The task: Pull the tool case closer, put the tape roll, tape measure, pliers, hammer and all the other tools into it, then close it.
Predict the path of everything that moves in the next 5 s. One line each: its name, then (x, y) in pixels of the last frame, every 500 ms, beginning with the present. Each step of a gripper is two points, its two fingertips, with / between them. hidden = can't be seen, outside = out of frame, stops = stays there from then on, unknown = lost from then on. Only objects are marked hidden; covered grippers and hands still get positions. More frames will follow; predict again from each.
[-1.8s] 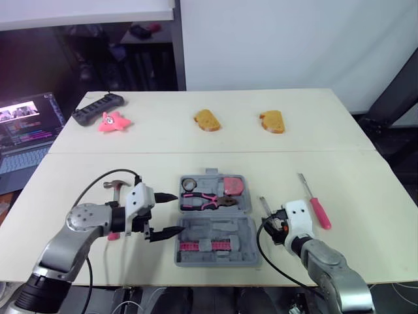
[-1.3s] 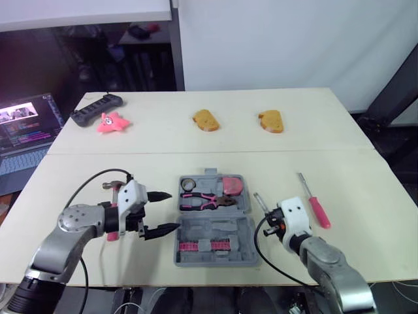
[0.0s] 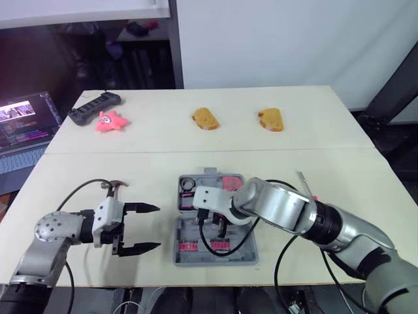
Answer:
pink-handled screwdriver: (315, 203) (315, 203) (315, 203) (315, 203) (315, 203) (315, 203) (315, 203) (319, 206) hidden (323, 209) (323, 209)
left gripper: (161, 209)/(161, 243) (162, 210)/(164, 244) (163, 209)/(164, 244) (163, 209)/(165, 244) (163, 211)/(165, 246) (150, 211)/(154, 245) (86, 221)/(98, 246) (96, 201)/(118, 211) (104, 195)/(127, 198) (114, 194)/(127, 195) (119, 192)/(125, 193)
right gripper: (210, 223)/(211, 218) (205, 223)/(206, 218) (202, 223)/(204, 218) (202, 222)/(203, 218) (202, 224)/(203, 221) (225, 204)/(226, 200) (302, 250)/(317, 230) (279, 221)/(298, 195) (250, 211)/(266, 184) (242, 214)/(255, 185) (241, 215)/(253, 185)

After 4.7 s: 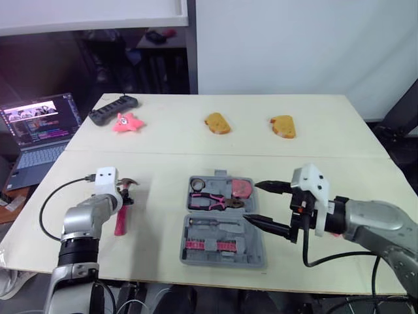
pink-handled hammer: (123, 205) (119, 205) (150, 216) (191, 225) (218, 230) stops
left gripper: (120, 193)/(127, 194) (118, 192)/(124, 192) (163, 203)/(167, 208) (208, 217)/(210, 224) (235, 226)/(237, 231) (235, 228)/(236, 233) (234, 229)/(234, 234) (233, 222)/(234, 233) (230, 220)/(231, 226) (227, 224)/(228, 227) (222, 227)/(223, 230)
right gripper: (242, 216)/(254, 185) (240, 215)/(252, 184) (255, 216)/(269, 189) (269, 218)/(286, 191) (270, 227)/(283, 196) (264, 232)/(275, 199) (263, 231)/(274, 198) stops

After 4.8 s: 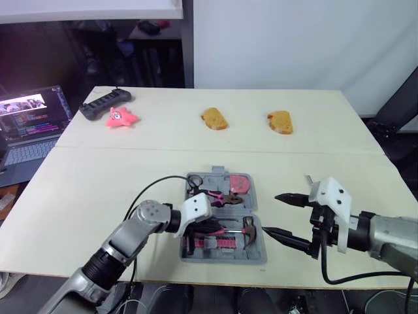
pink-handled screwdriver: (321, 206) (321, 206) (321, 206) (321, 206) (320, 206) (319, 206) (318, 205) (317, 204) (309, 208) (297, 216) (286, 224)
left gripper: (221, 226)/(222, 228) (223, 229)/(223, 232) (222, 230)/(222, 233) (187, 214)/(187, 216) (117, 205)/(124, 220) (101, 205)/(110, 230) (132, 206)/(139, 235) (167, 210)/(173, 244) (181, 210)/(187, 245) (180, 207)/(186, 242) (179, 204)/(186, 239)
right gripper: (262, 228)/(274, 197) (263, 228)/(275, 198) (263, 228)/(276, 199) (275, 228)/(291, 201) (318, 234)/(340, 214) (331, 235)/(356, 217) (319, 223)/(342, 210) (308, 208)/(329, 201) (299, 206)/(316, 202) (289, 212)/(303, 209) (279, 219)/(290, 216)

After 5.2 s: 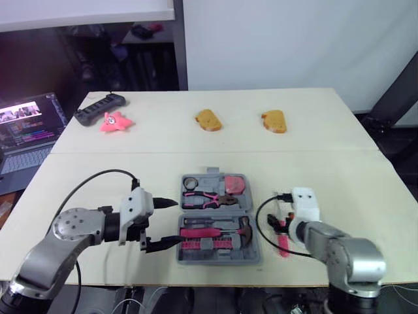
pink-handled screwdriver: (281, 228) (279, 226) (279, 226) (283, 220) (287, 213) (281, 215) (283, 217) (280, 216) (279, 215) (266, 212) (214, 211)
left gripper: (179, 203)/(186, 238) (180, 204)/(186, 239) (180, 204)/(185, 239) (178, 202)/(185, 236) (179, 199)/(186, 232) (179, 198)/(188, 231) (179, 199)/(187, 231) (178, 196)/(188, 228) (178, 199)/(186, 231) (174, 201)/(181, 233) (158, 204)/(163, 237)
right gripper: (276, 221)/(285, 219) (273, 215)/(286, 212) (272, 214)/(286, 211) (278, 213)/(287, 214) (283, 208)/(290, 209) (276, 211)/(280, 208) (269, 214)/(288, 212) (267, 217)/(288, 214) (272, 216)/(284, 214) (262, 212)/(269, 210) (214, 214)/(216, 208)

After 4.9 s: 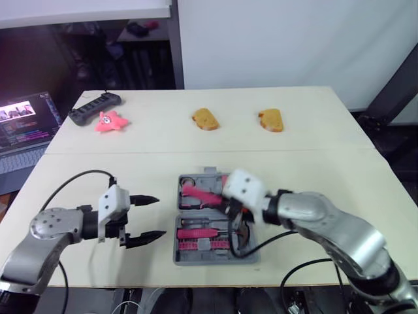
grey tool case: (214, 218) (214, 218) (214, 218) (214, 218) (214, 218) (214, 218) (214, 218) (214, 218) (214, 218) (211, 217) (208, 233)
clear tester screwdriver: (206, 220) (206, 220) (206, 220) (206, 220) (206, 220) (206, 220) (206, 220) (206, 220) (205, 220) (203, 219) (200, 235)
pink-handled hammer: (214, 232) (214, 232) (214, 232) (214, 232) (214, 232) (214, 232) (214, 232) (214, 232) (214, 232) (211, 231) (209, 248)
pink-handled screwdriver: (215, 201) (212, 249) (212, 252) (211, 254) (210, 254) (210, 254) (211, 254) (212, 254) (211, 254) (206, 253) (206, 273)
black tape roll: (187, 183) (187, 183) (187, 183) (187, 183) (187, 183) (187, 183) (189, 183) (189, 183) (189, 183) (187, 181) (179, 195)
pink tape measure: (232, 183) (232, 183) (232, 183) (232, 183) (232, 183) (232, 183) (233, 185) (233, 185) (233, 185) (231, 184) (225, 194)
pink and black pliers: (207, 199) (207, 199) (207, 199) (207, 199) (207, 199) (207, 199) (208, 200) (208, 200) (208, 200) (205, 199) (199, 213)
left gripper: (160, 200)/(167, 232) (148, 218)/(149, 254) (149, 220)/(150, 256) (150, 219)/(151, 255) (149, 217)/(152, 252) (149, 217)/(152, 252) (149, 217)/(152, 252) (152, 208)/(156, 240) (171, 202)/(176, 214) (180, 209)/(179, 211) (174, 227)/(174, 229)
right gripper: (215, 205)/(217, 199) (210, 252)/(211, 246) (209, 255)/(210, 249) (206, 257)/(207, 249) (204, 259)/(207, 249) (205, 255)/(206, 250) (210, 252)/(211, 249) (212, 225)/(213, 222) (254, 203)/(255, 200) (238, 209)/(239, 206) (235, 218)/(236, 215)

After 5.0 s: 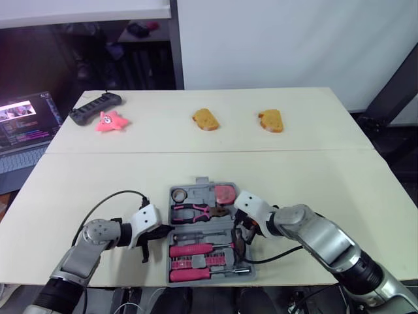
left gripper: (174, 227)/(174, 229) (177, 228)/(176, 230) (177, 228)/(176, 230) (178, 226)/(177, 228) (178, 226)/(177, 228) (160, 221)/(160, 223) (180, 246)/(180, 248) (193, 256)/(193, 258) stops
right gripper: (235, 218)/(236, 215) (237, 224)/(238, 222) (237, 224)/(238, 222) (238, 224)/(239, 221) (238, 223)/(239, 220) (251, 215)/(252, 212) (244, 208)/(245, 205) (244, 203)/(245, 200) (234, 205)/(235, 202) (225, 200)/(226, 198) (224, 193)/(226, 190)

